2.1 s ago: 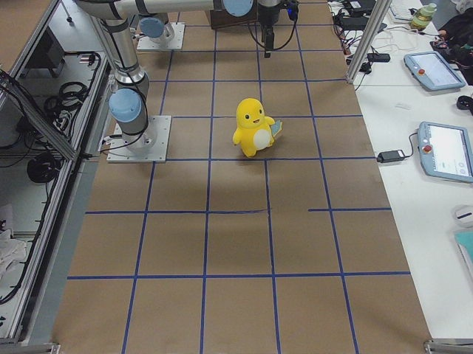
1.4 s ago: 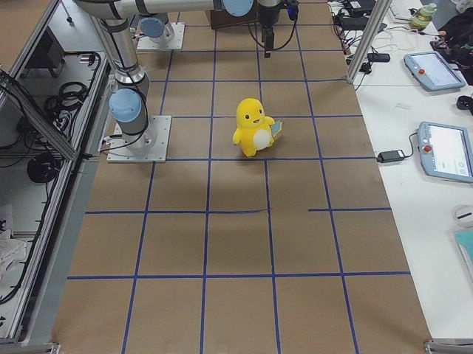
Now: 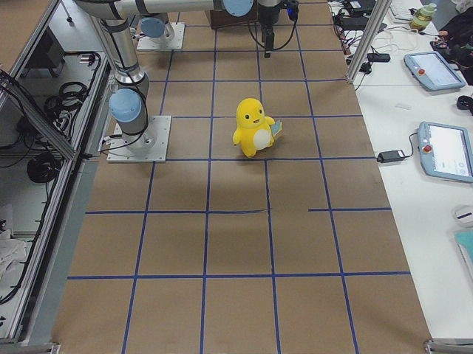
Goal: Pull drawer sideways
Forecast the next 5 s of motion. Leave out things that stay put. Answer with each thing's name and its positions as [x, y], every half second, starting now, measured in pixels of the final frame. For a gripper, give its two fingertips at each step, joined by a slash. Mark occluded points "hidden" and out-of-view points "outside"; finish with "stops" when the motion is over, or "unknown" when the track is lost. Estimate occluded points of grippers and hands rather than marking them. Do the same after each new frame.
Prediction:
robot's left gripper: outside outside outside outside/[254, 5] outside/[254, 10] outside/[253, 11] outside/[252, 11] outside/[252, 8] stops

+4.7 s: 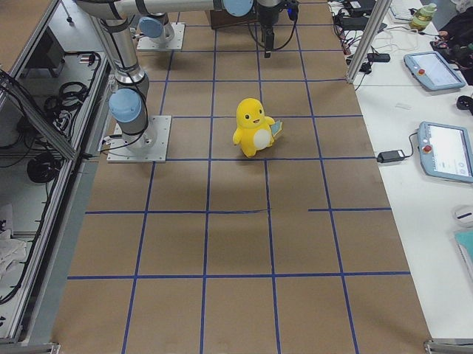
robot's left gripper: outside/[248, 9] outside/[248, 6] outside/[247, 5] outside/[247, 5] outside/[245, 4] stops

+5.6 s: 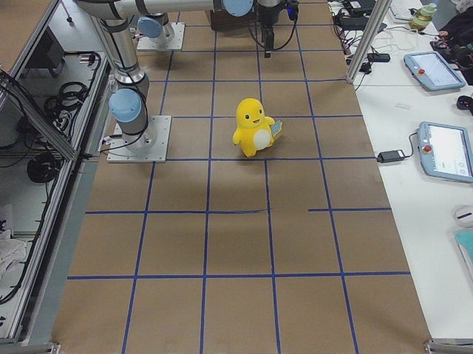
robot's left gripper: outside/[246, 3] [246, 2]/[247, 4] [248, 3]/[248, 6] [248, 5]/[248, 8] [249, 7]/[249, 9] [250, 8]/[251, 11] [250, 4]/[252, 14] outside/[256, 13] outside/[261, 7] outside outside

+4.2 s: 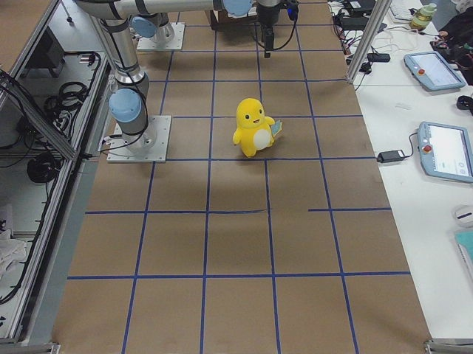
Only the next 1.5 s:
robot's left gripper: outside/[262, 3] outside outside outside

